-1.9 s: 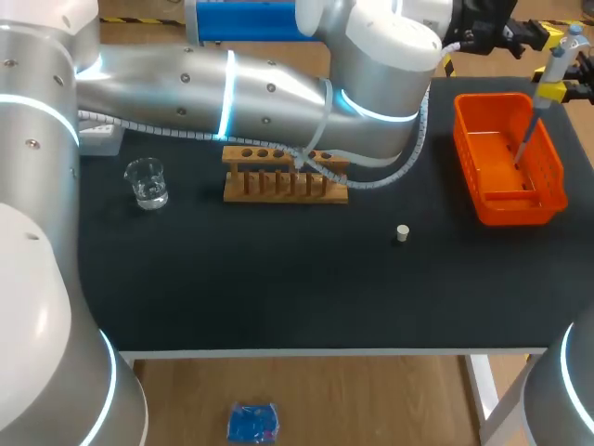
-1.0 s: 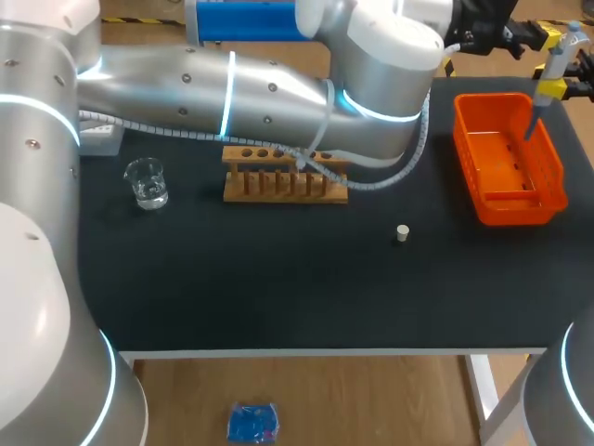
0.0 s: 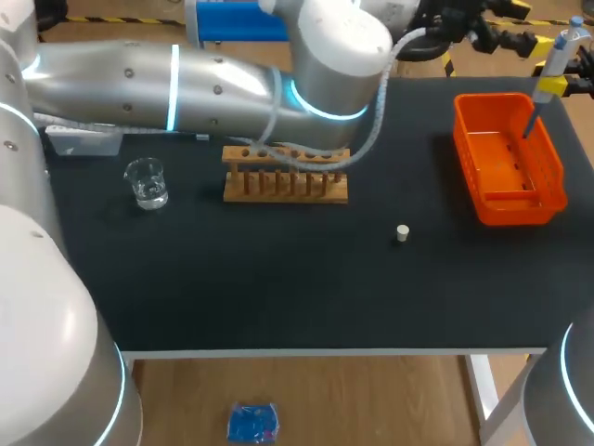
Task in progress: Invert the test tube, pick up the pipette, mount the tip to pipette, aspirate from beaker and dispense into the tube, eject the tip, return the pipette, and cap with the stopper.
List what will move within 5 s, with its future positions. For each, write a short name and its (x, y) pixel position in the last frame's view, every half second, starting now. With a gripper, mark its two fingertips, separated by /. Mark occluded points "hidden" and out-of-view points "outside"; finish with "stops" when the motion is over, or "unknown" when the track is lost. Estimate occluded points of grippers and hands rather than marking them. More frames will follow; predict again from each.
white and blue pipette: (553, 73) (553, 73) (553, 73) (553, 73) (553, 73) (553, 73) (553, 73) (549, 74) (523, 77) (462, 89) (414, 104)
robot's left gripper: (533, 12)/(553, 40) (479, 55)/(498, 88) (428, 104)/(443, 139) (396, 125)/(410, 162) (364, 102)/(380, 140) (356, 92)/(371, 129) stops
robot's right gripper: (535, 81)/(530, 72) (535, 81)/(530, 72) (535, 81)/(530, 72) (535, 81)/(530, 72) (535, 81)/(530, 72) (535, 81)/(531, 72) (535, 81)/(531, 72) (535, 81)/(531, 72) (508, 86)/(502, 76) (447, 95)/(440, 85) (386, 124)/(380, 114)

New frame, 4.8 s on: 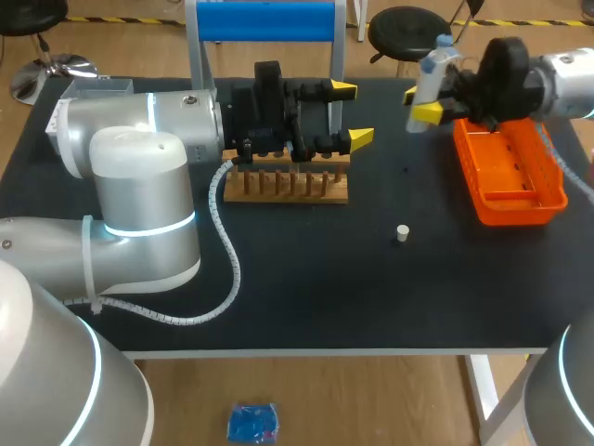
white and blue pipette: (426, 97) (396, 114) (379, 127) (370, 130) (362, 126) (357, 124) stops
robot's left gripper: (358, 92)/(373, 129) (358, 92)/(373, 130) (358, 92)/(373, 130) (358, 92)/(373, 130) (358, 92)/(373, 130) (360, 97)/(371, 125) (363, 104)/(367, 115) stops
robot's right gripper: (407, 111)/(401, 101) (370, 129)/(365, 118) (361, 140)/(357, 129) (350, 141)/(347, 130) (341, 138)/(338, 128) (337, 136)/(334, 125) (336, 139)/(333, 128) (341, 146)/(331, 119) (393, 126)/(381, 89) (384, 85)/(387, 53) (343, 59)/(349, 31)

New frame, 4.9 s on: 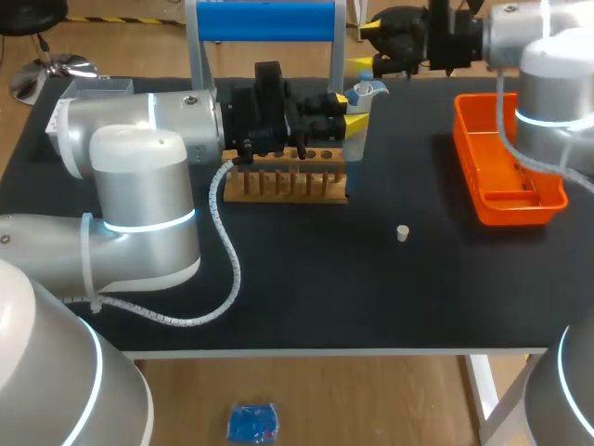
white and blue pipette: (356, 128) (356, 128) (356, 128) (353, 126) (339, 120) (283, 104) (211, 93) (179, 80) (156, 66) (167, 50) (191, 38)
robot's left gripper: (363, 105)/(368, 116) (363, 105)/(368, 116) (363, 105)/(368, 116) (363, 105)/(368, 116) (349, 95)/(353, 105) (291, 81)/(297, 90) (216, 70)/(221, 78) (152, 62)/(158, 69) (140, 44)/(147, 49) (169, 15)/(178, 20) (192, 11)/(202, 15)
robot's right gripper: (350, 64)/(356, 36) (323, 47)/(331, 21) (315, 44)/(323, 18) stops

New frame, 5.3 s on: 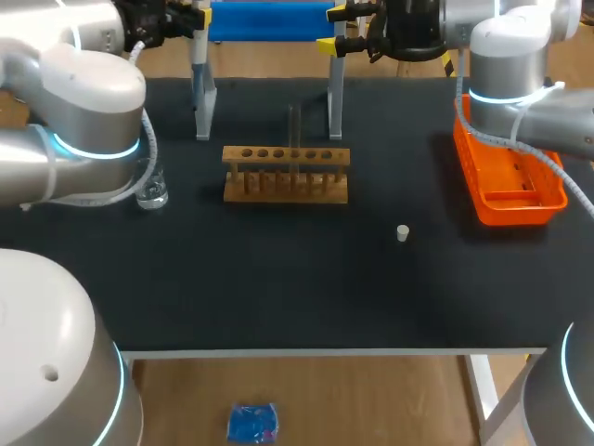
white and blue pipette: (199, 36) (203, 30) (205, 24) (207, 23) (211, 29) (214, 35) (216, 39) (218, 43) stops
robot's left gripper: (198, 8)/(209, 12) (202, 1)/(213, 4) outside outside (208, 4)/(219, 6) (210, 12)/(221, 14) (211, 18)/(222, 19) (213, 24)/(224, 25) (203, 25)/(239, 27) (215, 9)/(254, 14) (248, 24)/(283, 42)

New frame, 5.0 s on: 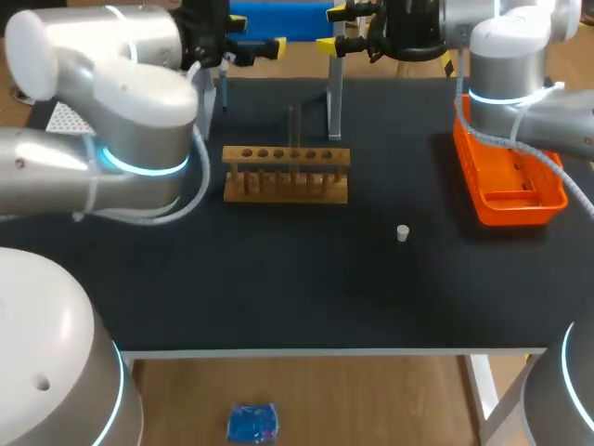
robot's left gripper: (248, 24)/(283, 42) (250, 72)/(277, 100) (235, 106)/(259, 135) (237, 114)/(262, 142) stops
robot's right gripper: (314, 44)/(323, 18) (314, 44)/(323, 18) (314, 44)/(323, 18) (314, 44)/(323, 18) (314, 44)/(323, 18) (344, 70)/(350, 41) (412, 126)/(414, 93) (450, 198)/(449, 163) (436, 242)/(440, 206) (418, 251)/(426, 218) (402, 249)/(411, 216)

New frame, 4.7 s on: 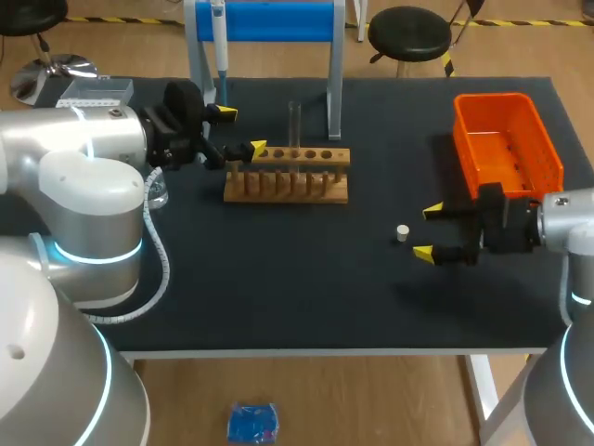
small white stopper: (402, 233) (402, 233) (402, 233) (402, 233) (402, 233) (402, 233) (402, 233) (402, 233) (402, 233) (401, 223) (400, 190)
robot's right gripper: (413, 251)/(421, 218) (399, 248)/(407, 216) (395, 245)/(403, 217) (392, 244)/(398, 221) (392, 240)/(397, 224) (393, 240)/(398, 225) (393, 239)/(398, 225) (394, 237)/(397, 227) (395, 235)/(397, 229) (397, 229)/(399, 223) (393, 194)/(395, 188)

